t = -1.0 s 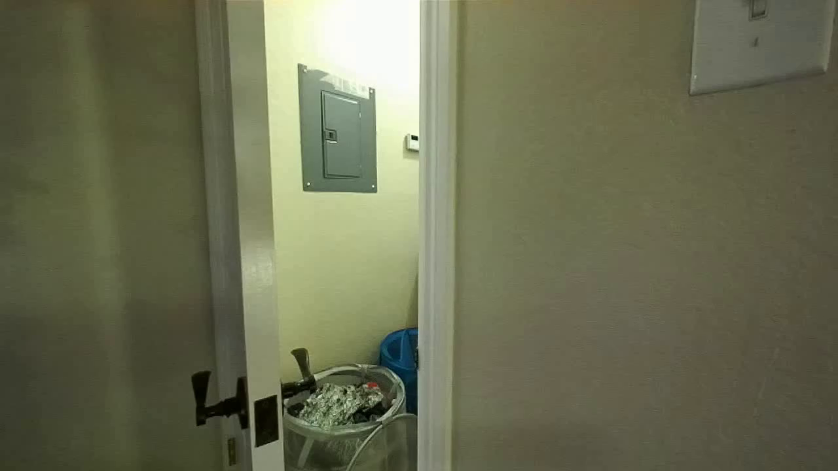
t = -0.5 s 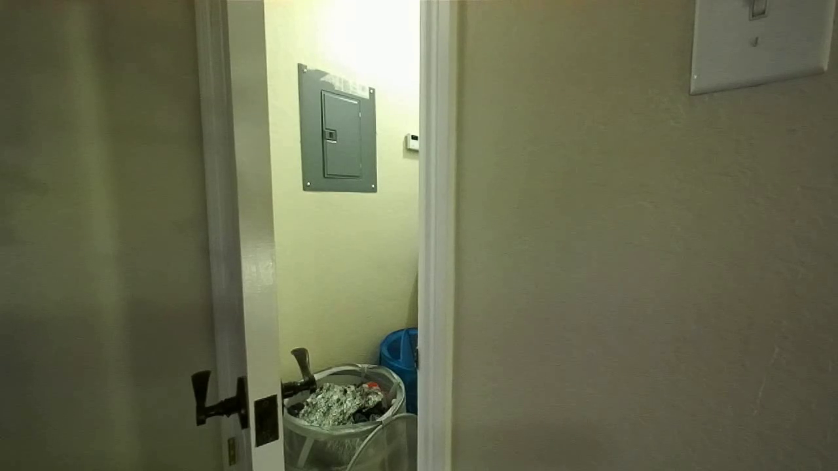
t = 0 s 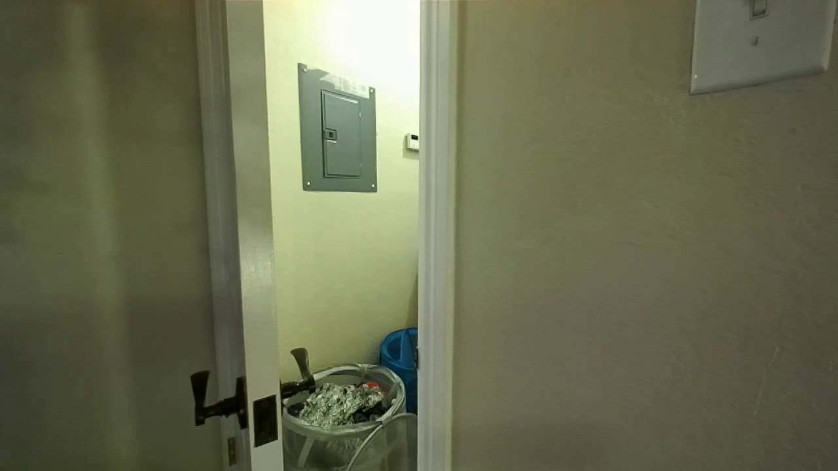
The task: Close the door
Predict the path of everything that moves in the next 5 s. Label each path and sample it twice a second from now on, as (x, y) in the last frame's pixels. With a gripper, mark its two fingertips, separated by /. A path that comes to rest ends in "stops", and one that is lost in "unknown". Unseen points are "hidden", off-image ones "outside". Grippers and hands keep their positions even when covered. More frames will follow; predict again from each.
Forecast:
white panelled door with dark lever handle: (250, 232) (250, 232) (250, 232) (250, 232) (250, 232) (250, 232) (250, 232) (262, 232) (283, 231) (304, 230) (321, 229)
gripper: outside outside outside (8, 246)/outside (109, 266)/(76, 254) (175, 240)/(159, 236) (212, 223)/(210, 223) (253, 223)/(250, 222) (306, 217)/(302, 217) (342, 216)/(339, 215) (362, 220)/(360, 220)

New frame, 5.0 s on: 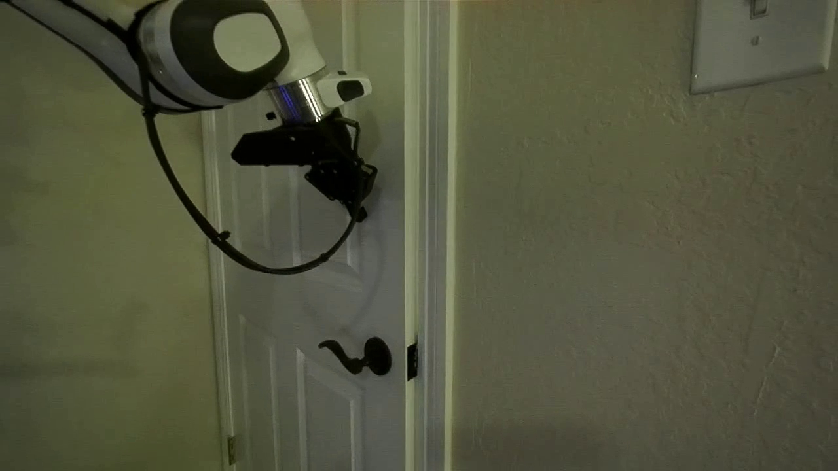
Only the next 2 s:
gripper: (362, 220)/(360, 220) (372, 220)/(369, 220) (347, 228)/(333, 227) (283, 232)/(244, 228) (135, 241)/(86, 228)

